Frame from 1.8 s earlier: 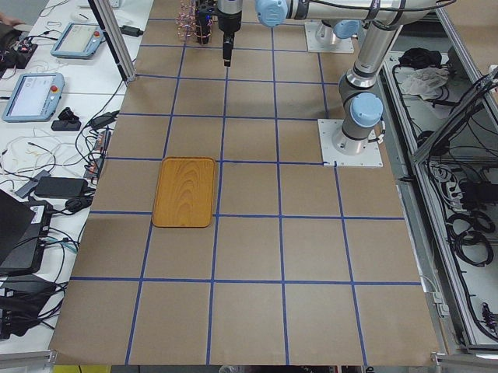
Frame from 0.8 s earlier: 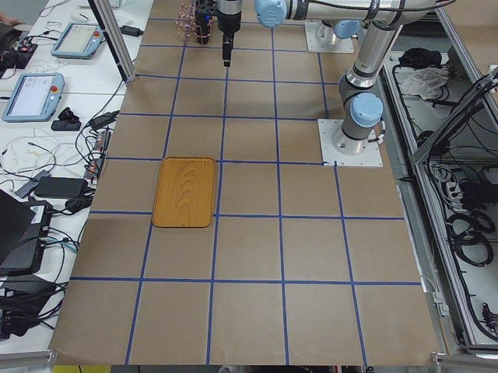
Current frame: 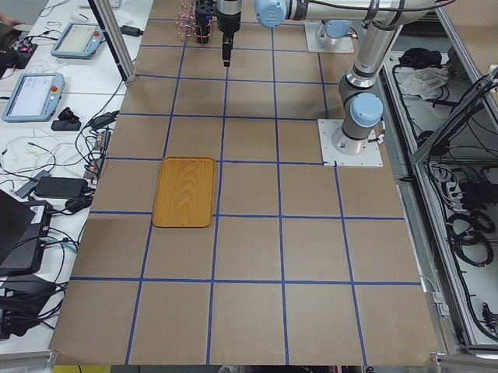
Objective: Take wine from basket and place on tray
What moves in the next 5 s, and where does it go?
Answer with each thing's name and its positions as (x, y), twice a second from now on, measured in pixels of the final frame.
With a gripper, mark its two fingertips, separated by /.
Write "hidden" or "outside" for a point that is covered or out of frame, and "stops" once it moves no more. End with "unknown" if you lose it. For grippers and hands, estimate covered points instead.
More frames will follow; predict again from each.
robot's left gripper: (227, 66)/(229, 51) (227, 66)/(229, 51) (227, 66)/(229, 51) (226, 66)/(228, 51) (225, 66)/(227, 51) (225, 66)/(227, 50) (224, 66)/(226, 50) (223, 66)/(225, 50) (220, 70)/(222, 54) (217, 81)/(216, 63) (215, 89)/(215, 71)
robot's right gripper: outside outside outside outside outside outside outside outside outside outside (248, 20)/(250, 16)

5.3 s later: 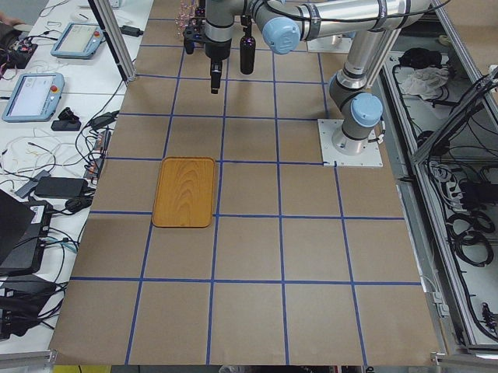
dark wine bottle: (247, 52) (248, 56) (249, 59) (250, 63) (250, 66) (249, 69) stops
robot's left gripper: (215, 93)/(215, 74) (214, 96)/(215, 78) (215, 96)/(216, 77) (215, 95)/(216, 76) (215, 95)/(216, 77) (215, 95)/(216, 77) (215, 95)/(216, 77) (216, 96)/(217, 77) (218, 92)/(220, 74) (217, 68)/(221, 52) (235, 52)/(238, 37)
robot's right gripper: (246, 31)/(249, 27) (245, 39)/(247, 35) (248, 42)/(250, 37) (249, 42)/(251, 38) (247, 48)/(250, 44) (247, 50)/(250, 45) (248, 49)/(251, 45) (247, 49)/(253, 38) (242, 20)/(245, 7) outside outside

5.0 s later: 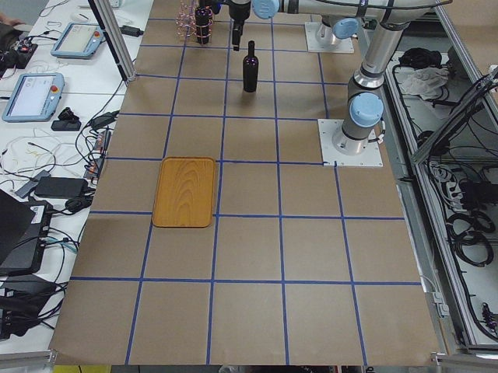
dark wine bottle: (251, 70) (251, 70) (251, 70) (248, 71) (234, 75) (220, 79) (206, 88) (187, 128) (184, 149) (181, 171) (180, 176)
robot's left gripper: (236, 51)/(239, 36) (249, 50)/(254, 36) (250, 53)/(255, 40) (250, 56)/(253, 46) (251, 55)/(253, 51) (238, 50)/(240, 45) (207, 68)/(209, 63) (186, 109)/(190, 103) (179, 144)/(182, 137) (176, 159)/(179, 152) (176, 161)/(181, 149)

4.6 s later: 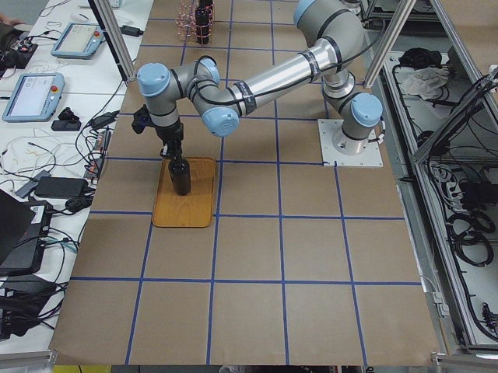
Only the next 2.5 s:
robot's left gripper: (176, 160)/(179, 153) (176, 159)/(182, 144) (183, 123)/(189, 104) (198, 77)/(201, 60) (214, 51)/(216, 35) (227, 50)/(229, 35)

